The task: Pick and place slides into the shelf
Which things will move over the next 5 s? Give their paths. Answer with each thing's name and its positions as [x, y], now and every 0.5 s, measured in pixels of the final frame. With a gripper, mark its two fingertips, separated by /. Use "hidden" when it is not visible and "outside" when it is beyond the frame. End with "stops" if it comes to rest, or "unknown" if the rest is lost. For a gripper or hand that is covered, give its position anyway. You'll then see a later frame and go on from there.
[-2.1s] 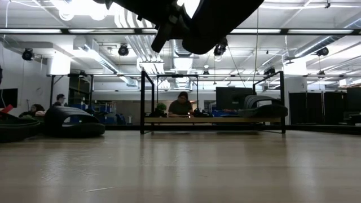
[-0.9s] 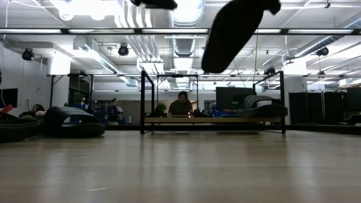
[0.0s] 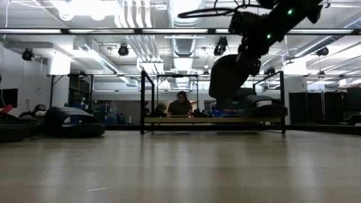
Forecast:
gray striped slide sandal: [228, 79] [230, 88] [231, 98] [232, 103] [233, 105] stops
robot's left gripper: outside outside outside outside outside outside outside outside [129, 6]/outside [94, 51]/[102, 43] [60, 76]/[69, 74]
robot's right gripper: [233, 63]/[233, 63] [231, 85]/[231, 84] [229, 89]/[229, 89] [230, 95]/[230, 92] [232, 91]/[232, 86] [235, 93]/[235, 87] [233, 88]/[233, 83] [223, 65]/[224, 63] [240, 23]/[239, 25] [245, 25]/[243, 27] [245, 30]/[243, 32]

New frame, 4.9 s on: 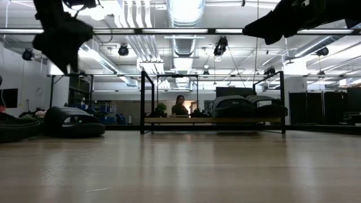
black slide sandal: [73, 122] [73, 122] [73, 122] [81, 123] [86, 103] [92, 78] [103, 50] [111, 44] [119, 38] [127, 28] [135, 18]
robot's left gripper: [68, 73]/[77, 70] [56, 94]/[65, 92] [59, 108]/[70, 103] [66, 118]/[77, 110] [77, 112]/[78, 112] [98, 72]/[98, 72] [113, 29]/[113, 29] [121, 24]/[121, 24] [122, 18]/[122, 18] [124, 7]/[124, 6] outside
robot's right gripper: [245, 29]/[243, 31] [246, 32]/[244, 34] [246, 32]/[244, 35] [246, 33]/[244, 35] [246, 34]/[244, 35] [242, 18]/[240, 19] [219, 15]/[213, 7] [173, 36]/[169, 21] [158, 33]/[155, 21] [156, 32]/[154, 24] [166, 22]/[166, 20]

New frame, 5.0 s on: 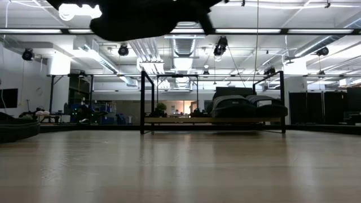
black slide sandal: [135, 18] hidden hidden hidden hidden [166, 5] [172, 14] [189, 9] [193, 15] stops
robot's left gripper: outside outside outside outside outside outside [155, 2]/[156, 3] outside/[176, 2] [183, 4]/[183, 7] stops
robot's right gripper: [166, 22]/[166, 20] outside outside outside outside outside outside outside outside [197, 6]/[202, 7] [200, 10]/[203, 10]

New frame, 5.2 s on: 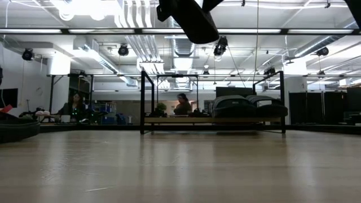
black slide sandal: [195, 17] [197, 17] [198, 14] [191, 13] [183, 17] [185, 17] [182, 35] [174, 63] [167, 86] [164, 98] [167, 101]
robot's left gripper: [182, 2]/[182, 4] outside/[183, 1] outside outside outside outside outside outside outside stops
robot's right gripper: [205, 15]/[207, 14] [207, 14]/[207, 14] [206, 10]/[206, 10] [200, 9]/[200, 9] [186, 15]/[186, 15] outside [194, 29]/[194, 29] [180, 58]/[180, 58] [174, 77]/[174, 77] [169, 87]/[169, 87] [170, 89]/[171, 88]

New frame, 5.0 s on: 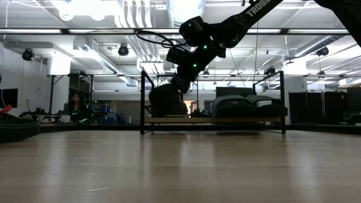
black slide sandal: [166, 100] [173, 107] stops
robot's left gripper: outside outside outside outside outside outside outside [187, 33]/[191, 36] [183, 73]/[184, 79] [176, 89]/[176, 94] [168, 97]/[169, 102]
robot's right gripper: [170, 89]/[171, 88] [171, 93]/[174, 90] [171, 92]/[170, 88] [173, 96]/[172, 91] [174, 97]/[173, 90] [195, 32]/[196, 34] outside/[240, 0] [254, 12]/[250, 16] [256, 24]/[253, 27] stops

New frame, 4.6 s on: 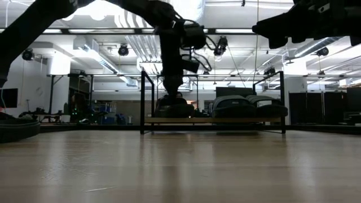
black slide sandal: [174, 108] [174, 108] [170, 105] [167, 103] [167, 104] [165, 108] stops
robot's left gripper: [173, 92]/[173, 98] [168, 97]/[168, 102] [166, 98]/[166, 99] [163, 94]/[163, 94] [164, 92]/[164, 92] [161, 99]/[161, 99] [161, 99]/[160, 102] [163, 97]/[161, 104] [171, 76]/[169, 82] [177, 6]/outside outside

